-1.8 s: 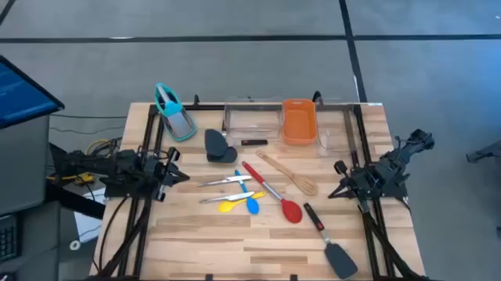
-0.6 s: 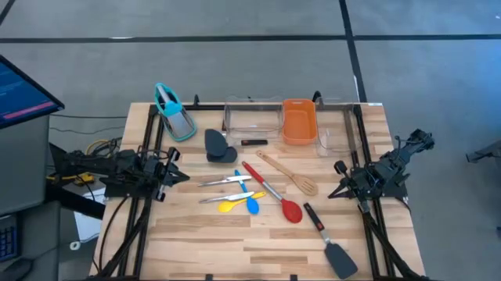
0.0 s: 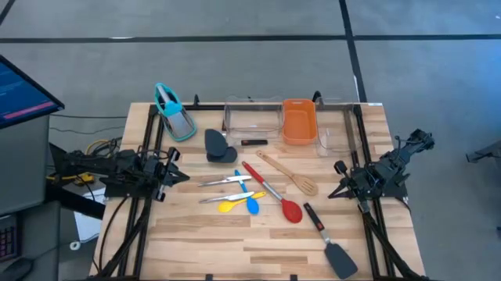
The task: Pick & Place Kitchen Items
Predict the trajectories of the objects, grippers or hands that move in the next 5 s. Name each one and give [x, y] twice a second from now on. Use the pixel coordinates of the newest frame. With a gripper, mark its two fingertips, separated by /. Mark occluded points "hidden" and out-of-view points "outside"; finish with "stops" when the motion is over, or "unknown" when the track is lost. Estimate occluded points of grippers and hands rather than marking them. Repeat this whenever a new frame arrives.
robot's left gripper: [190, 178]/[190, 178] [190, 178]/[190, 178] [189, 178]/[189, 178] [189, 178]/[189, 178] [189, 177]/[189, 178] [189, 177]/[189, 178] [189, 177]/[189, 178] [189, 177]/[189, 178] [193, 180]/[193, 180] [199, 184]/[198, 184] [199, 184]/[199, 184]
robot's right gripper: [329, 197]/[329, 197] [329, 197]/[329, 197] [329, 197]/[329, 197] [329, 197]/[329, 197] [326, 185]/[326, 185] [318, 187]/[318, 187] [293, 181]/[293, 181] [278, 185]/[278, 185] [273, 187]/[274, 186] [273, 195]/[278, 186] [276, 199]/[281, 190]

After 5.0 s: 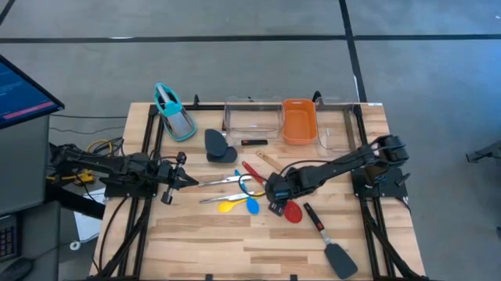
red serving spoon: [274, 194] [274, 194] [274, 194] [272, 194] [268, 190] [263, 183] [283, 162] [302, 142] [321, 117] [337, 102] [345, 105]
robot's right gripper: [276, 199]/[281, 190] [276, 199]/[281, 192] [276, 199]/[280, 192] [277, 198]/[279, 195] [279, 197]/[280, 195] [272, 186]/[273, 184] [278, 162]/[279, 160] [301, 152]/[303, 151] [325, 123]/[327, 122] [341, 110]/[343, 109] [347, 116]/[349, 116]

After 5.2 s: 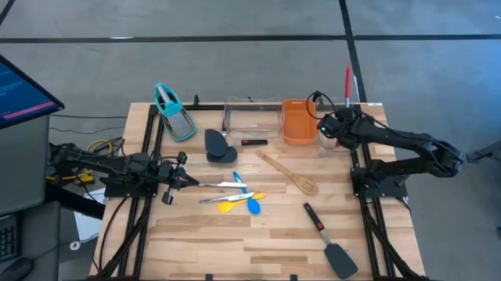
red serving spoon: [346, 107] [336, 111] [339, 116] stops
robot's right gripper: [346, 118]/[348, 117] [339, 122]/[341, 122] [334, 124]/[343, 121] [323, 121]/[332, 116] [307, 147]/[308, 146] [295, 170]/[295, 169] [287, 186]/[287, 186] [281, 188]/[281, 188] [255, 199]/[255, 199] [251, 194]/[251, 194] [284, 205]/[284, 205]

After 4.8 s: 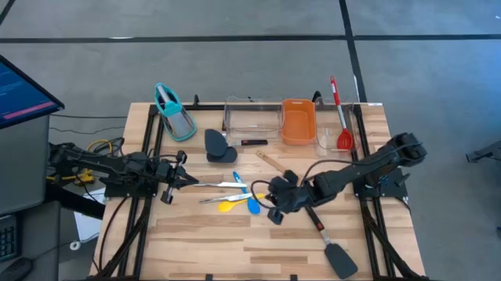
black spatula: [330, 243] [330, 243] [330, 243] [330, 243] [330, 243] [330, 241] [330, 237] [326, 229] [313, 207] [292, 176] [267, 142]
robot's left gripper: [199, 182]/[199, 182] [199, 182]/[199, 182] [199, 182]/[199, 182] [199, 182]/[199, 182] [199, 182]/[199, 182] [199, 182]/[199, 182] [199, 182]/[199, 182] [199, 182]/[199, 182] [200, 172]/[200, 172] [200, 168]/[200, 168] [200, 168]/[200, 168]
robot's right gripper: [268, 198]/[268, 198] [301, 221]/[301, 221] [312, 229]/[312, 229] [320, 238]/[323, 236] [324, 243]/[332, 237] [323, 241]/[329, 237] [324, 237]/[327, 235] [324, 229]/[327, 227] [312, 204]/[314, 202] [297, 169]/[299, 166] [271, 141]/[273, 138]

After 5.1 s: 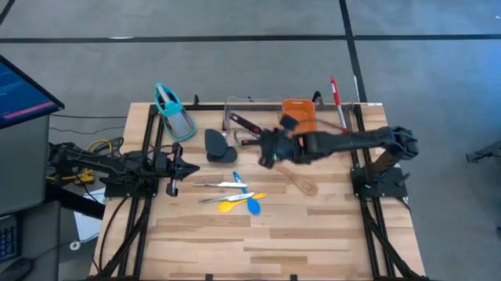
black spatula: [261, 135] [254, 114] [247, 99] [251, 104] [251, 111] stops
robot's left gripper: [200, 168]/[200, 168] [203, 170]/[203, 170] [206, 173]/[206, 173] [206, 173]/[206, 173] [206, 173]/[206, 173] [206, 173]/[206, 174] [206, 173]/[206, 173] [206, 173]/[206, 173] [206, 173]/[206, 173] [210, 173]/[210, 173] [236, 171]/[236, 171]
robot's right gripper: [263, 134]/[265, 131] [248, 106]/[250, 104] [245, 99]/[247, 97] [250, 107]/[252, 105] [247, 111]/[252, 103] [250, 109]/[257, 98] [267, 145]/[270, 137] [293, 160]/[293, 159] [298, 169]/[298, 169] [309, 178]/[309, 178] [314, 188]/[314, 188]

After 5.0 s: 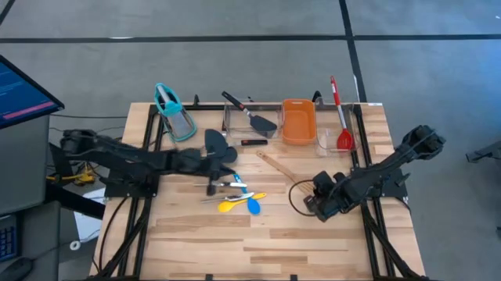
robot's left gripper: [236, 171]/[236, 171] [247, 159]/[247, 159] [255, 161]/[255, 162] [264, 160]/[264, 160] [264, 160]/[264, 160] [266, 159]/[266, 159] [264, 158]/[264, 158] [263, 156]/[263, 157] [264, 156]/[264, 158] [263, 153]/[261, 160] [266, 154]/[266, 156]
robot's right gripper: [314, 188]/[314, 188] [310, 188]/[310, 188] [309, 189]/[309, 189] [310, 191]/[310, 191] [308, 190]/[308, 190] [301, 181]/[301, 181] [310, 189]/[310, 189] [315, 192]/[315, 192] stops

